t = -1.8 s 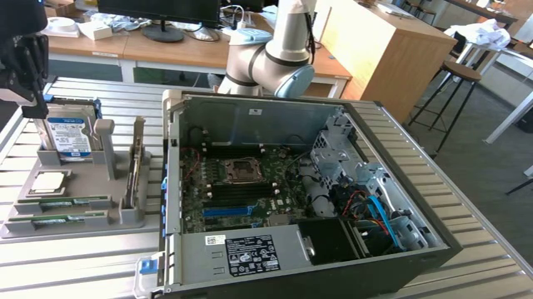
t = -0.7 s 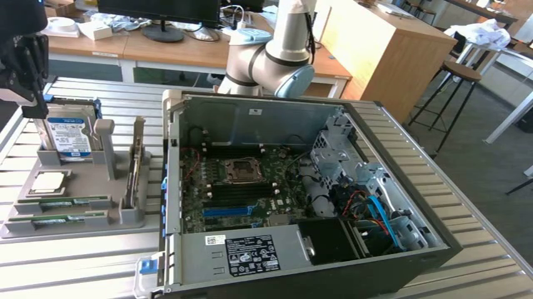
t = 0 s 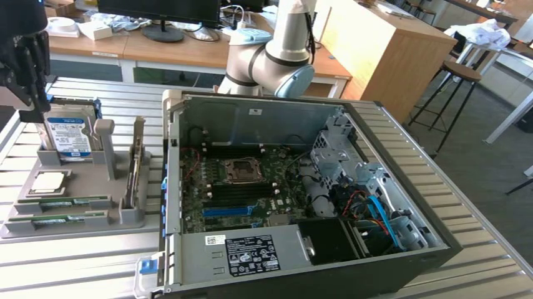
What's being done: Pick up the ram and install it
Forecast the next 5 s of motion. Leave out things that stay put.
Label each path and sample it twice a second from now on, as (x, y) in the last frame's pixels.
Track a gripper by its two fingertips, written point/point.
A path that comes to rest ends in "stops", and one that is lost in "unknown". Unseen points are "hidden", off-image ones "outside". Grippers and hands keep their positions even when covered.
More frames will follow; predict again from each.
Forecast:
gripper: (40, 112)/(35, 120) (41, 110)/(34, 121) (42, 112)/(35, 124) (43, 117)/(37, 129) (45, 120)/(38, 132) (45, 122)/(39, 134) (46, 124)/(40, 135) (47, 125)/(40, 137) (47, 128)/(41, 140) (48, 131)/(42, 143) (49, 132)/(43, 144)

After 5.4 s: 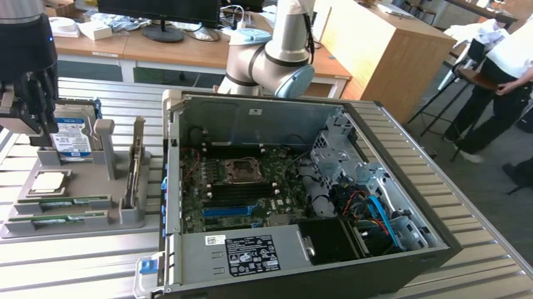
gripper: (49, 133)/(43, 144) (49, 133)/(44, 145) (50, 136)/(45, 148) (52, 139)/(46, 150) (53, 141)/(47, 153) (54, 144)/(48, 156) (55, 147)/(49, 159) (56, 150)/(50, 162) (59, 158)/(54, 170) (60, 160)/(55, 172) (61, 163)/(56, 175)

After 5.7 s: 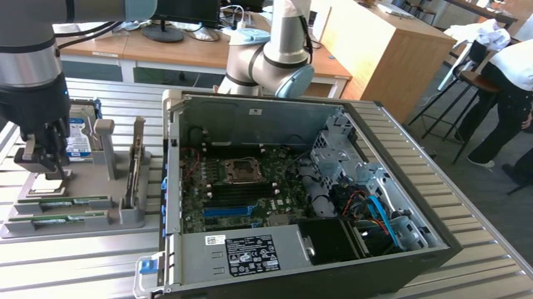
gripper: (62, 166)/(57, 178) (61, 166)/(57, 178) (60, 170)/(55, 182) (59, 173)/(54, 186) (57, 176)/(52, 189) (56, 180)/(51, 193) (55, 181)/(50, 195) (55, 182)/(50, 195) (56, 184)/(51, 197) (57, 186)/(52, 199) (58, 188)/(53, 201)

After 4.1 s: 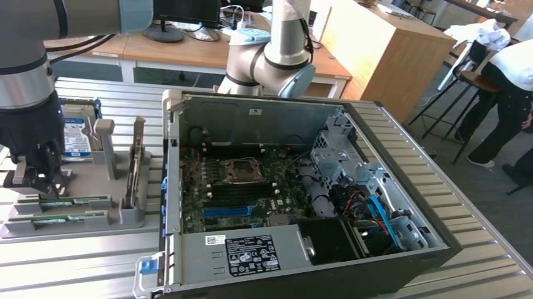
gripper: (56, 184)/(51, 198) (57, 186)/(52, 200) (58, 189)/(53, 202) (59, 191)/(54, 204) (60, 193)/(55, 206) (61, 195)/(56, 208) (62, 196)/(57, 210) (62, 198)/(57, 211) (63, 200)/(58, 213) stops

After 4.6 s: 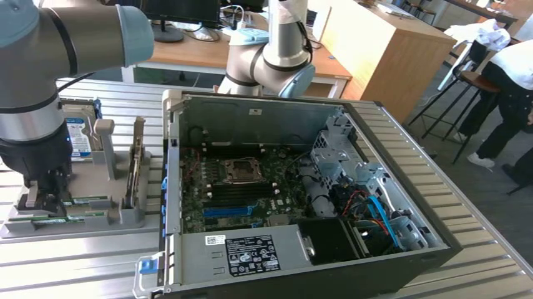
gripper: (64, 202)/(59, 215) (64, 203)/(60, 216) (65, 204)/(60, 217) (65, 205)/(61, 219) (66, 207)/(61, 220) (66, 207)/(62, 220) (68, 207)/(63, 220) (70, 207)/(66, 220) (72, 207)/(68, 220) stops

